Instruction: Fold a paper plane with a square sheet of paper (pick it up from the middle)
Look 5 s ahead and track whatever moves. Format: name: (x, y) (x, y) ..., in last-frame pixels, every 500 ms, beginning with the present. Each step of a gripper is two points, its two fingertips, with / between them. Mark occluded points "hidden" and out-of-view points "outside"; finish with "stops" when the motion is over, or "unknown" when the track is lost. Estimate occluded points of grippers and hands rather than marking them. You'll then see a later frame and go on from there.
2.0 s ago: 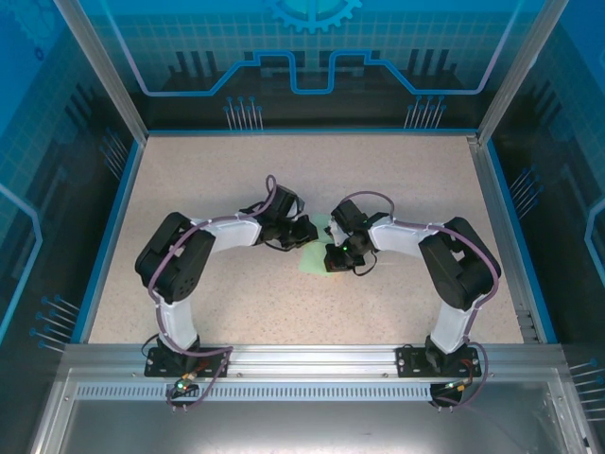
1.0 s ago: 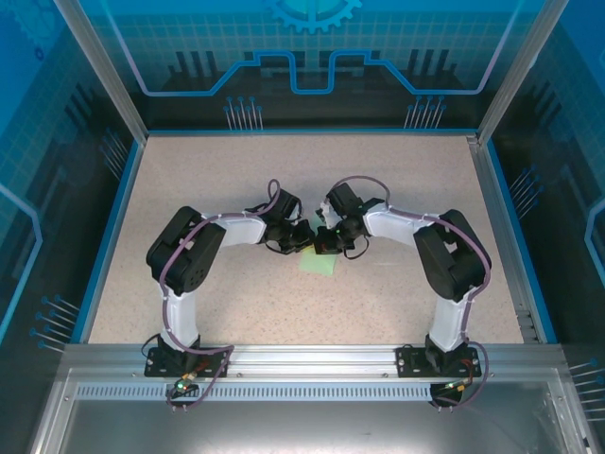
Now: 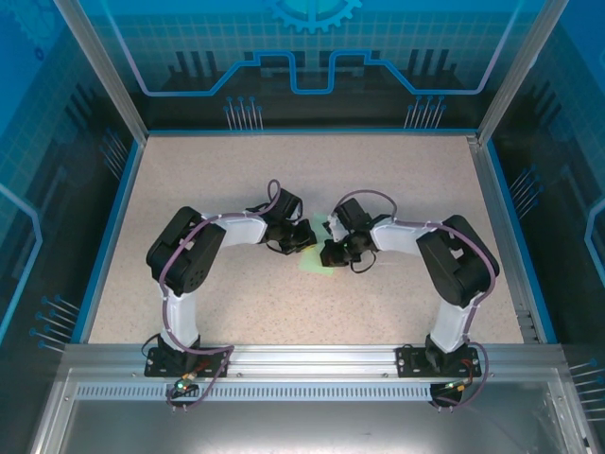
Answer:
light green paper: (321, 244) (321, 244) (321, 244) (321, 244) (321, 244) (322, 244) (323, 243) (322, 237) (320, 232) (292, 211) (264, 191)
robot's left gripper: (312, 245)/(313, 245) (312, 245)/(313, 245) (309, 243)/(320, 237) (307, 242)/(321, 234) (307, 247)/(321, 238) (310, 245)/(324, 237) (312, 249)/(322, 243) (318, 244)/(319, 243) (314, 231)/(315, 231) (283, 193)/(284, 193) (278, 204)/(278, 204)
robot's right gripper: (324, 265)/(324, 265) (332, 277)/(332, 277) (339, 249)/(342, 249) (331, 238)/(340, 240) (330, 244)/(337, 245) (336, 244)/(337, 245) (336, 244)/(337, 244) (334, 242)/(339, 244) (355, 212)/(377, 219) (369, 212)/(393, 220) (385, 211)/(409, 221)

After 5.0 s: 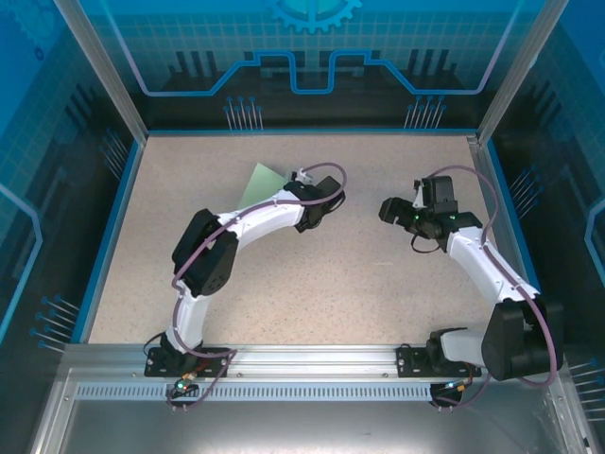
light green paper: (264, 191) (279, 202) hidden (298, 227) (299, 230) (303, 236) (317, 244) stops
robot's left gripper: (277, 204)/(277, 204) (296, 227)/(296, 227) (297, 232)/(309, 237) (293, 223)/(314, 220) (264, 244)/(276, 238) (266, 242)/(277, 236) (297, 245)/(300, 243) (306, 260)/(306, 260) (303, 264)/(303, 264) (309, 247)/(313, 245) (306, 239)/(308, 238)
robot's right gripper: (385, 211)/(409, 221) (386, 216)/(411, 227) (384, 218)/(409, 228) (359, 213)/(384, 221) (282, 218)/(298, 220) (288, 233)/(303, 232) (310, 238)/(320, 238) (313, 249)/(316, 250) (318, 245)/(323, 246) (330, 242)/(347, 248) (325, 255)/(340, 262)

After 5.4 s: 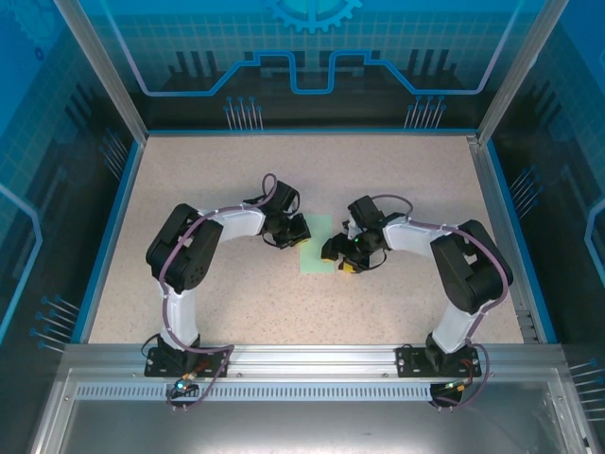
robot's right gripper: (324, 260)/(339, 268) (320, 264)/(334, 271) (323, 263)/(332, 268) (325, 260)/(326, 261) (316, 250)/(317, 251) (311, 252)/(312, 252) stops

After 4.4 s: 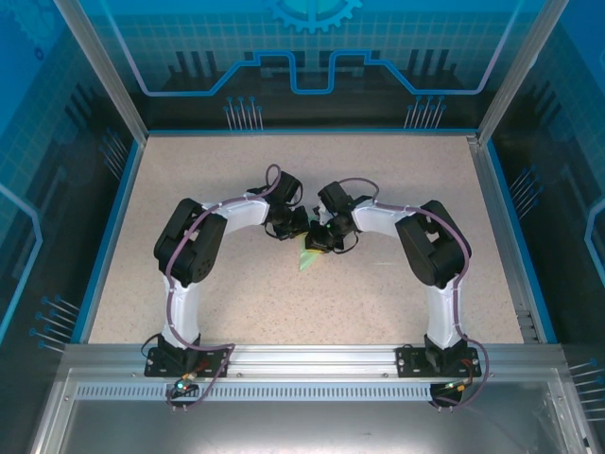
robot's left gripper: (304, 233)/(305, 232) (304, 233)/(305, 232) (304, 233)/(305, 232) (304, 233)/(305, 232) (304, 233)/(305, 232) (278, 220)/(281, 218) (273, 226)/(276, 224) (286, 233)/(288, 232) (300, 243)/(300, 243) (302, 247)/(302, 246) (301, 248)/(301, 248)

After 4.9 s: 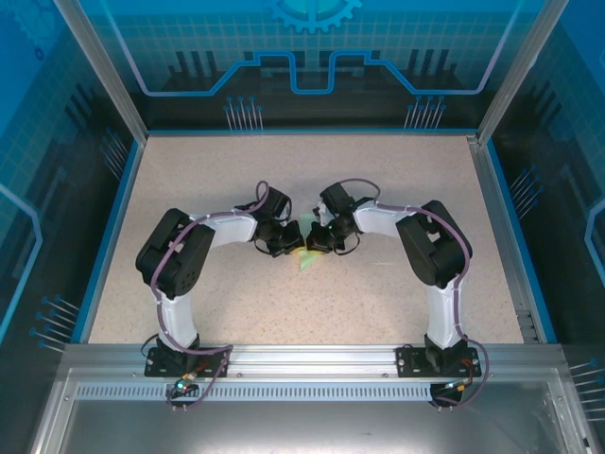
robot's right gripper: (309, 251)/(309, 251) (313, 252)/(313, 252) (318, 253)/(318, 253) (323, 246)/(323, 246) (327, 242)/(327, 242) (339, 231)/(339, 231) (310, 261)/(310, 261) (305, 265)/(305, 265) (305, 266)/(305, 266) (302, 270)/(302, 270) (304, 259)/(304, 259)

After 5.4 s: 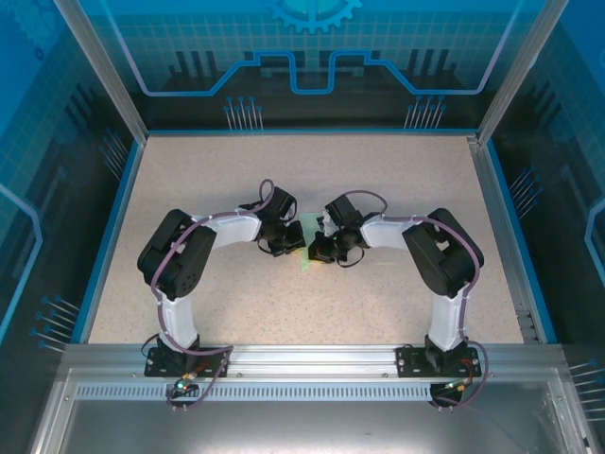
robot's left gripper: (301, 248)/(301, 248) (301, 248)/(301, 248) (300, 245)/(305, 243) (308, 265)/(310, 264) (304, 267)/(305, 267) (304, 267)/(305, 267) (304, 267)/(305, 267) (304, 268)/(304, 268) (304, 268)/(305, 268) (304, 268)/(305, 268) (300, 275)/(300, 275)
robot's right gripper: (310, 259)/(310, 259) (315, 251)/(315, 251) (319, 250)/(319, 250) (319, 250)/(319, 250) (319, 250)/(319, 250) (311, 254)/(311, 254) (312, 258)/(312, 258) (333, 240)/(333, 240) (325, 234)/(325, 234) (315, 251)/(315, 251) (315, 251)/(315, 251)

